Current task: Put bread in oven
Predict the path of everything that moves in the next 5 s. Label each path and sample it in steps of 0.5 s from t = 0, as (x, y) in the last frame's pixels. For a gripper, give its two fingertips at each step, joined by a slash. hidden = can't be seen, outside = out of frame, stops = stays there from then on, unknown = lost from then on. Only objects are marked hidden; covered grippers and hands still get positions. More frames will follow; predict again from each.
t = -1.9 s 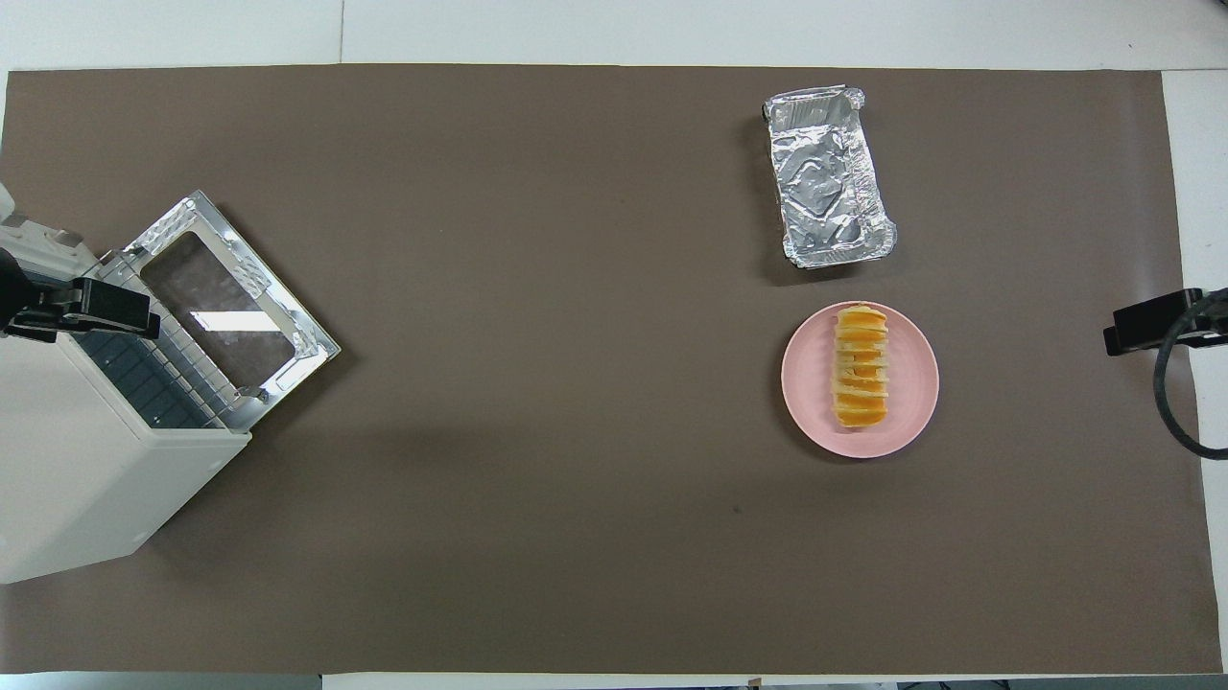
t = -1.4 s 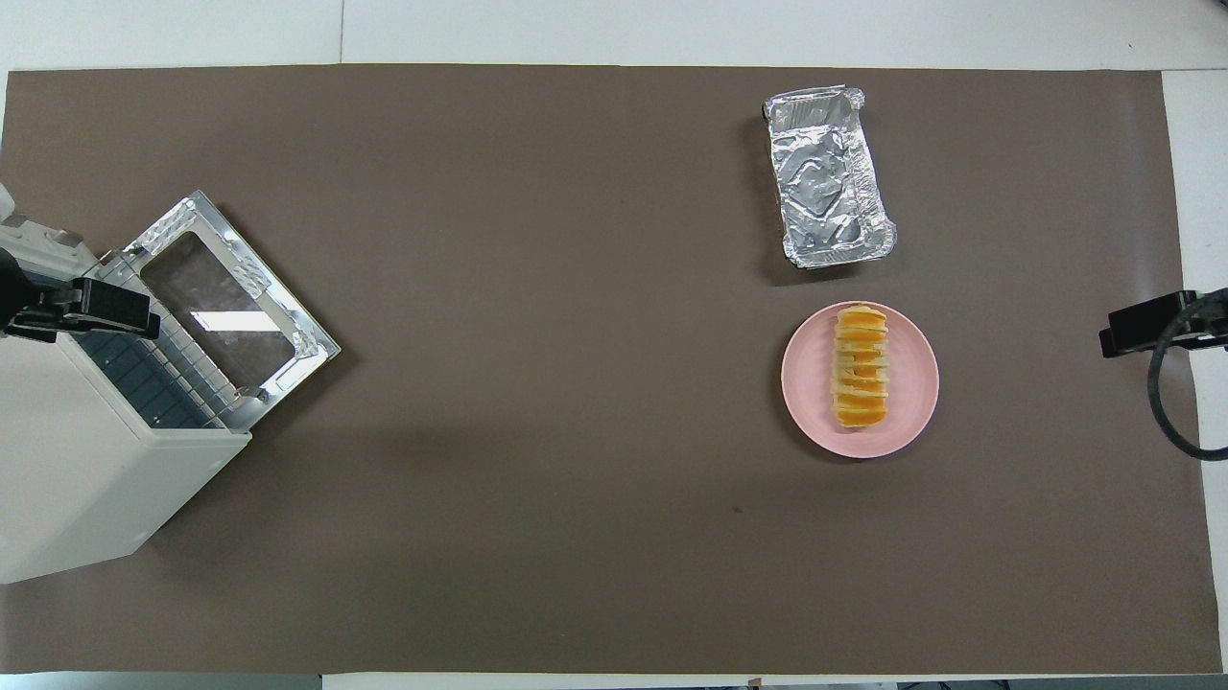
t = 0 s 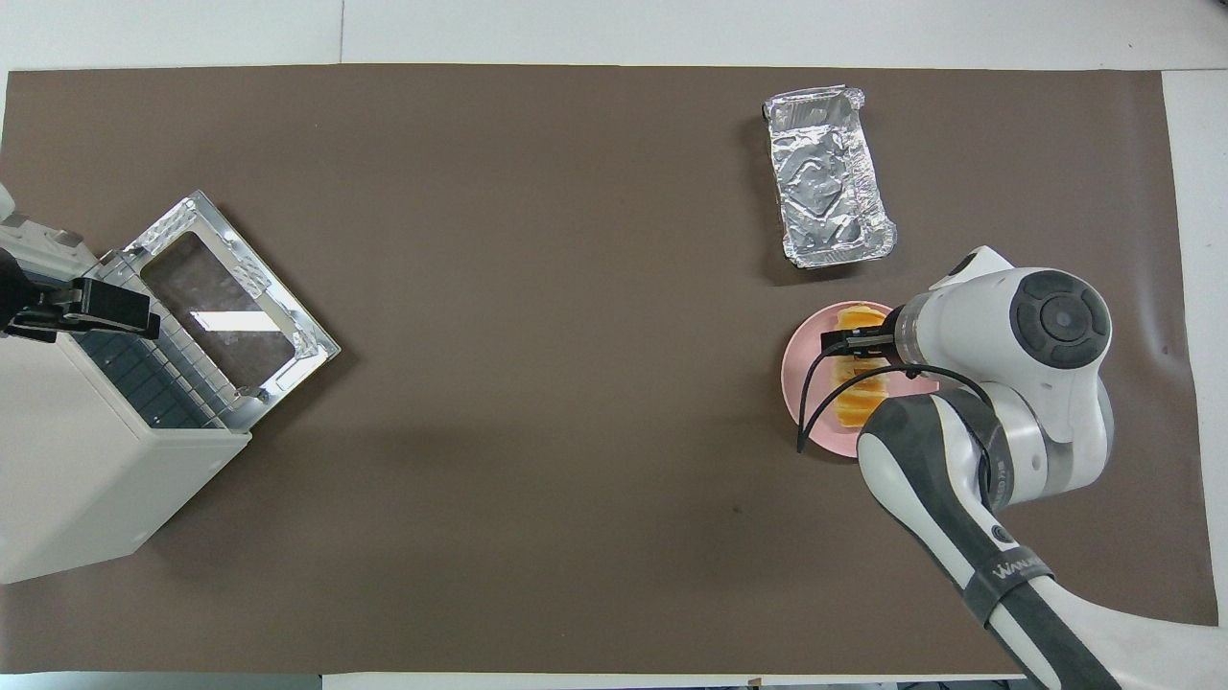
yellow ridged bread: (862, 368) (862, 368) (861, 365) (871, 335) (891, 263) (877, 197) (839, 186) (828, 188) stops
robot's right gripper: (908, 341)/(838, 344) (893, 340)/(828, 345) (869, 340)/(846, 342) (875, 321)/(866, 322) (921, 228)/(911, 230) (876, 170)/(866, 173) (839, 165)/(830, 169) (823, 163)/(809, 170) (851, 153)/(792, 182) (911, 137)/(847, 162) (918, 142)/(856, 162)

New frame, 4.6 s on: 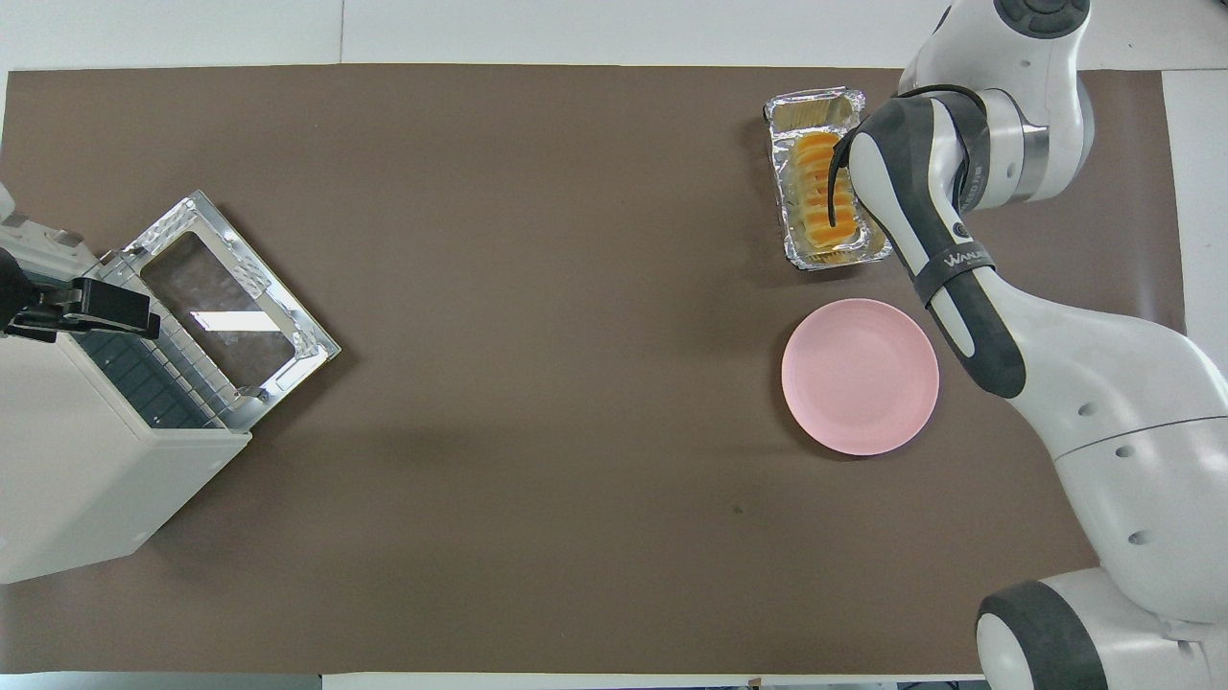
yellow ridged bread: (825, 188) (825, 188) (825, 188) (825, 188) (787, 200) (657, 242) (551, 281) (549, 289) stops
aluminium foil tray: (827, 176) (827, 176) (828, 176) (828, 176) (785, 188) (650, 230) (542, 271) (540, 280) stops
robot's left gripper: (145, 324)/(47, 329) (145, 324)/(47, 329) (145, 324)/(47, 329) (145, 324)/(47, 329) (145, 324)/(47, 329) (145, 324)/(47, 329) (146, 324)/(48, 329) (160, 325)/(61, 328) (292, 316)/(194, 314) (464, 318)/(374, 316) (624, 320)/(547, 324)
robot's right gripper: (917, 135)/(852, 159) (918, 144)/(857, 163) (895, 157)/(861, 166) (866, 160)/(865, 161) (823, 174)/(822, 174) (643, 221)/(641, 221) (587, 260)/(586, 261) (599, 269)/(584, 271) (648, 262)/(577, 265) (789, 190)/(715, 183) (1012, 161)/(930, 167)

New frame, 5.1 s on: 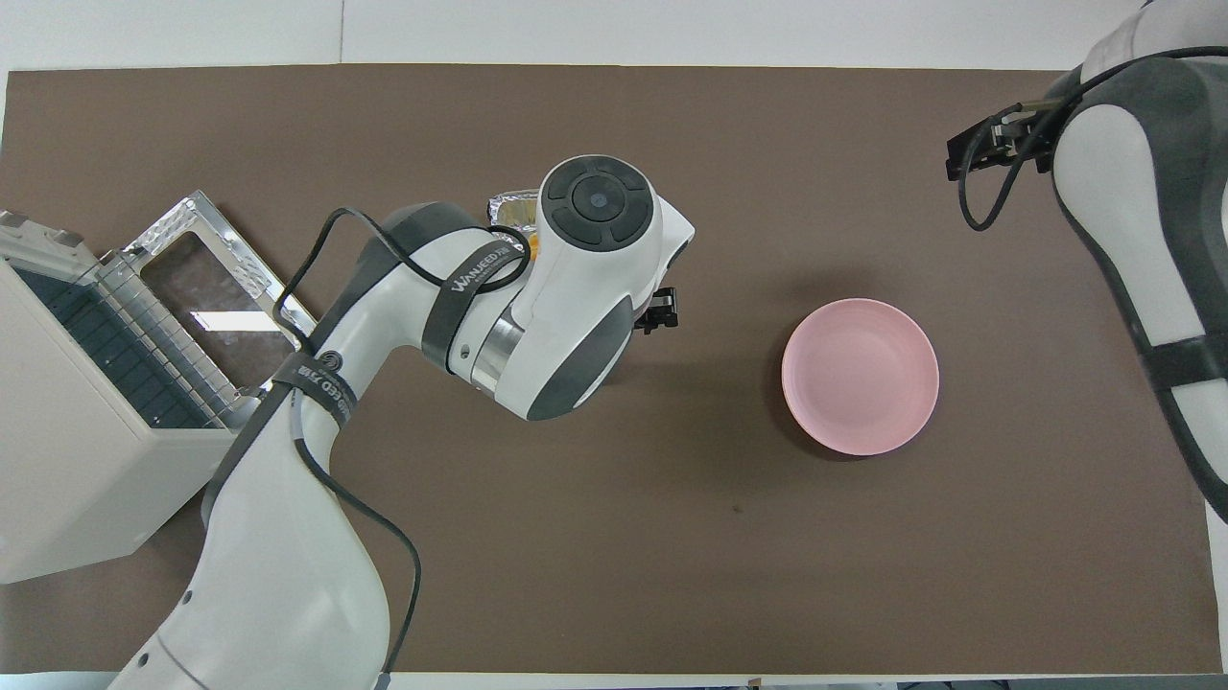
yellow ridged bread: (551, 291) (551, 291) (551, 291) (551, 291) (552, 289) (471, 276) (378, 273) (259, 296) (192, 317) (173, 329) (159, 332)
aluminium foil tray: (543, 282) (543, 282) (543, 282) (547, 282) (548, 281) (462, 271) (365, 272) (243, 295) (175, 316) (157, 329) (145, 332)
robot's left gripper: (640, 321)/(565, 325) (642, 296)/(576, 301) (623, 294)/(562, 297) (617, 295)/(573, 297) (598, 297)/(591, 297) (523, 277)/(522, 277) (364, 229)/(363, 230) (248, 249)/(247, 250) (232, 287)/(231, 288) (207, 293)/(206, 294) (190, 296)/(189, 297)
robot's right gripper: (1044, 163)/(960, 171) (1165, 195)/(1067, 205) outside/(1144, 251) outside/(1163, 316) outside/(1179, 349) outside/(1181, 332) outside/(1173, 329) outside/(1166, 330) outside/(1161, 335) outside/(1163, 349) outside/(1163, 349)

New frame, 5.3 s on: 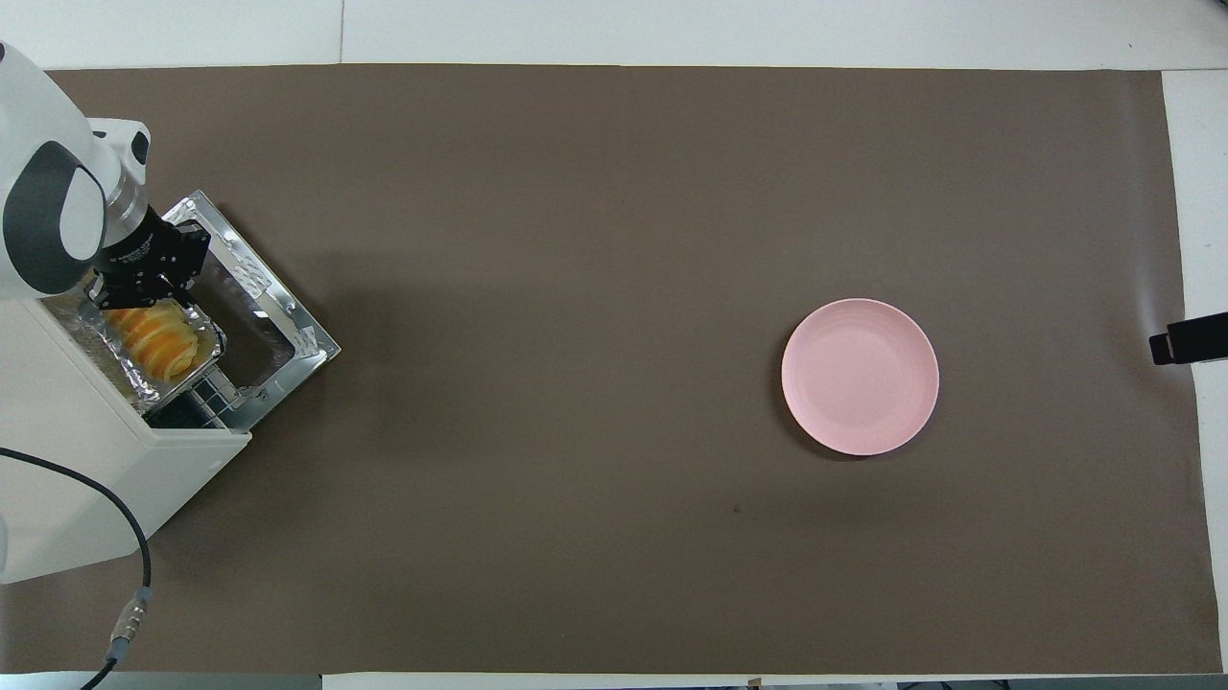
yellow ridged bread: (150, 333) (125, 350) stops
robot's left gripper: (177, 299)/(176, 300) (156, 317)/(154, 318) (145, 320)/(132, 328) (186, 283)/(115, 325) (224, 260)/(149, 302) (181, 242)/(94, 268) (94, 226)/outside (113, 236)/(19, 252) (155, 244)/(63, 255) (177, 251)/(84, 257) (169, 290)/(72, 295)

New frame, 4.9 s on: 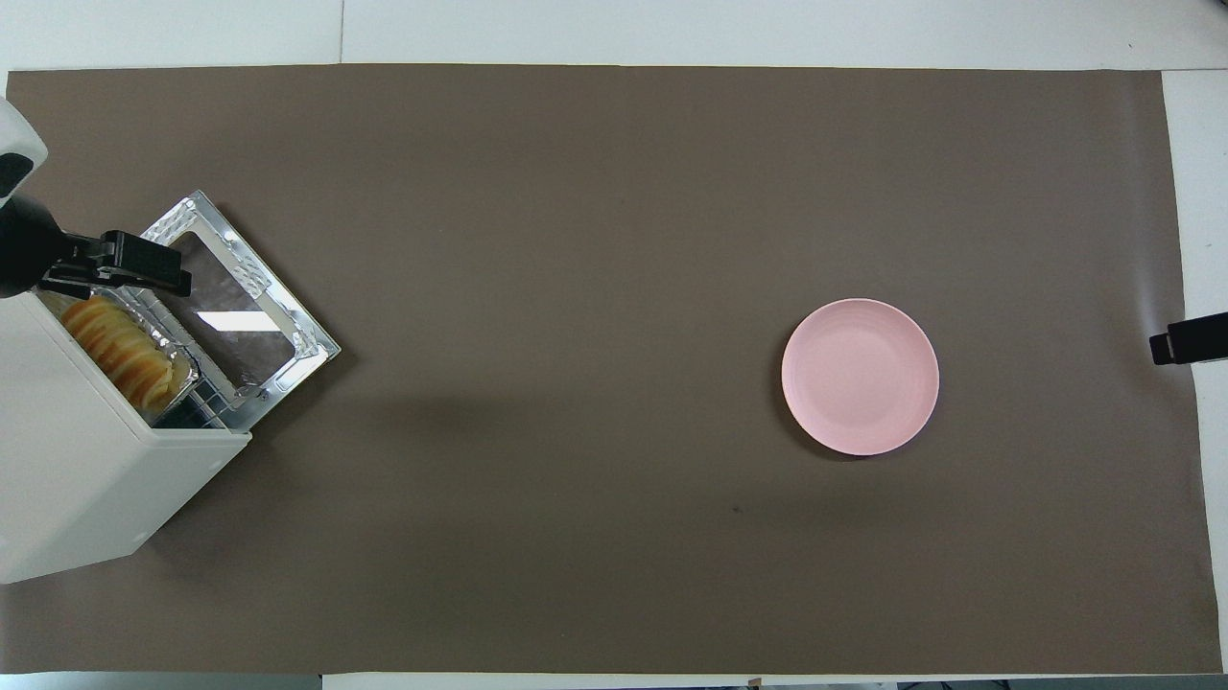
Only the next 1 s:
robot's left gripper: (177, 282)/(81, 286) (129, 313)/(23, 317) (126, 321)/(19, 324)

